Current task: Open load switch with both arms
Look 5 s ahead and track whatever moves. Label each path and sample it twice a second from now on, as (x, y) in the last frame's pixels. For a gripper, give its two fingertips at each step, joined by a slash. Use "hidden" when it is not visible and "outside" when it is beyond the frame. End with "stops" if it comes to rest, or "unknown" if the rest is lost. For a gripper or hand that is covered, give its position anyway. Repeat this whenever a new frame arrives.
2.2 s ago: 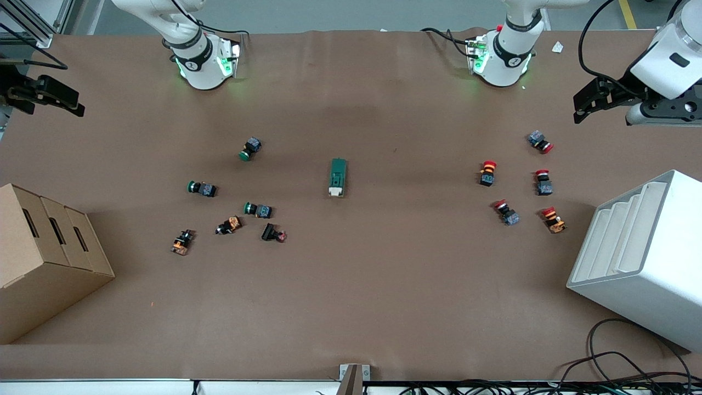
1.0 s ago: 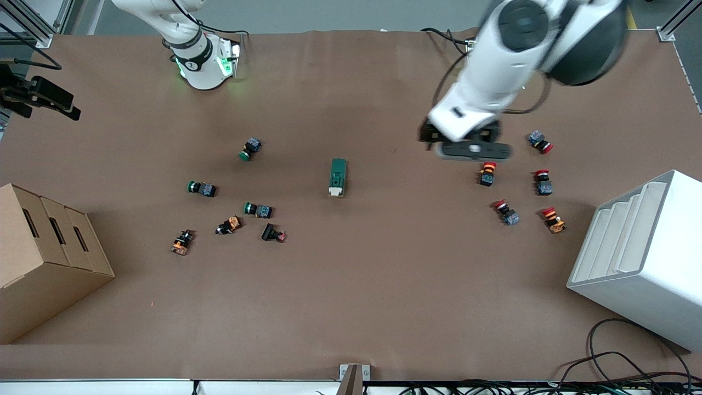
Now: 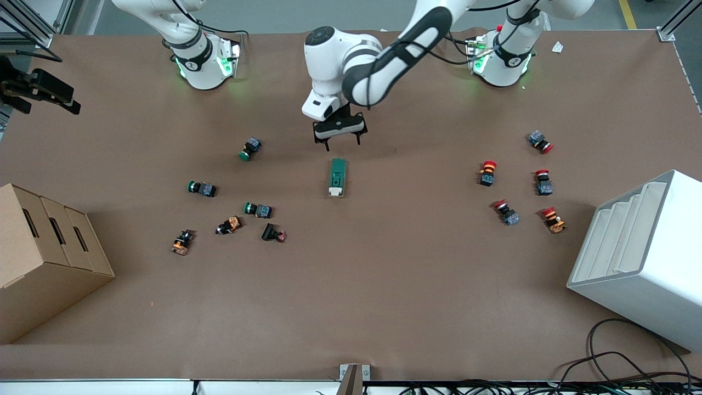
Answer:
robot's left gripper: (329, 149)/(357, 143) (323, 153)/(350, 150) (328, 160)/(354, 159) stops
robot's right gripper: (32, 110)/(78, 110) (26, 109)/(73, 109) (20, 111)/(66, 112) (75, 120)/(113, 131) (208, 150)/(236, 174) (293, 169)/(307, 198) (321, 178)/(329, 206) (331, 168)/(338, 195) (327, 154)/(334, 181) (326, 143)/(334, 170) (327, 140)/(336, 167)

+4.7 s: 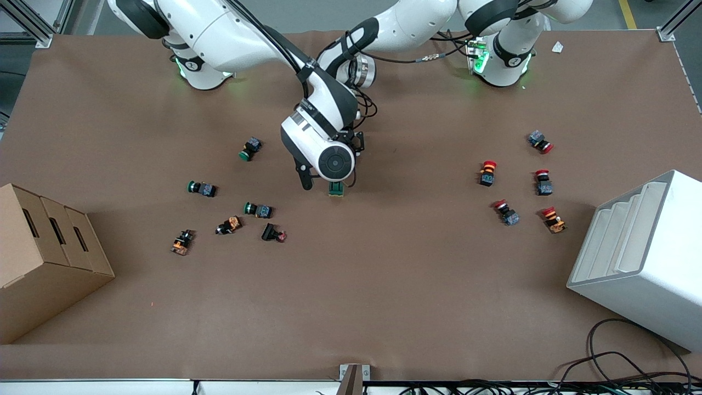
robot's left gripper: (328, 163)/(354, 164) (328, 163)/(354, 164) (328, 163)/(354, 164) (328, 163)/(354, 164) (327, 164)/(353, 165) (316, 160)/(344, 158) (313, 162)/(342, 154) (347, 173)/(379, 158) (402, 185)/(438, 168) (486, 179)/(529, 170) (565, 150)/(611, 146)
robot's right gripper: (326, 141)/(335, 168) (328, 140)/(336, 167) (329, 141)/(337, 167) (329, 143)/(338, 170) (298, 169)/(315, 196) (214, 209)/(244, 226) (119, 218)/(155, 224) (89, 206)/(128, 211) (59, 183)/(102, 188) (49, 167)/(92, 173) (39, 156)/(83, 163)

